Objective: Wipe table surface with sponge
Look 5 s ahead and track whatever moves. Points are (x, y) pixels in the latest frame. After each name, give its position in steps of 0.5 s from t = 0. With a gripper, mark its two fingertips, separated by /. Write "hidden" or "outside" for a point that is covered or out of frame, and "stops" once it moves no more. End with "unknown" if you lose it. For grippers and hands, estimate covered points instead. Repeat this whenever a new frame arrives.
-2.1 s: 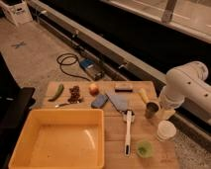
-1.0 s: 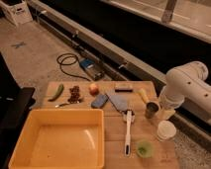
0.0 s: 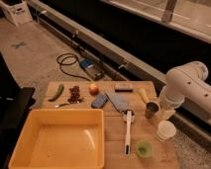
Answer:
robot's right gripper: (163, 120)/(158, 101) (161, 117)/(155, 97) (138, 107)/(130, 90) (132, 105)/(123, 89) (128, 105)/(120, 88) (115, 103)/(108, 87) (110, 105)/(103, 91) (112, 103)/(104, 89) (110, 106)/(100, 94) (107, 108)/(96, 97) (101, 108)/(90, 97)

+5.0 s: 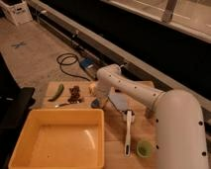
blue sponge: (99, 101) (98, 101) (101, 102) (101, 101) (99, 101) (96, 103) (97, 104) (101, 104) (98, 102) (96, 104) (100, 104)
robot's right gripper: (101, 108)/(90, 97) (98, 107)/(94, 104) (99, 107)/(98, 106) (102, 106)/(101, 105) (99, 105)/(98, 104) (93, 108)/(92, 107) (95, 110)/(94, 110) (100, 107)/(100, 106) (96, 102)/(96, 101) (93, 108)/(93, 107) (100, 107)/(99, 106)

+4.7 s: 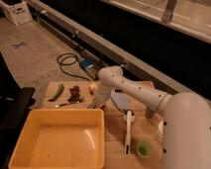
blue sponge: (96, 105) (104, 103) (100, 104) (96, 104) (105, 104) (105, 99) (102, 101) (100, 102) (103, 98) stops
grey folded cloth: (120, 100) (121, 100) (121, 100) (120, 100) (122, 100) (120, 99) (117, 100) (116, 101) (116, 99) (114, 99) (117, 98)
robot's right gripper: (95, 109)/(94, 108) (102, 105)/(101, 104) (97, 102)/(97, 101) (94, 107)/(94, 106) (104, 106)/(103, 105) (103, 101)/(102, 100) (97, 102)/(96, 101) (99, 104)/(99, 103) (102, 100)/(102, 100) (98, 99)/(97, 98) (100, 102)/(99, 101)

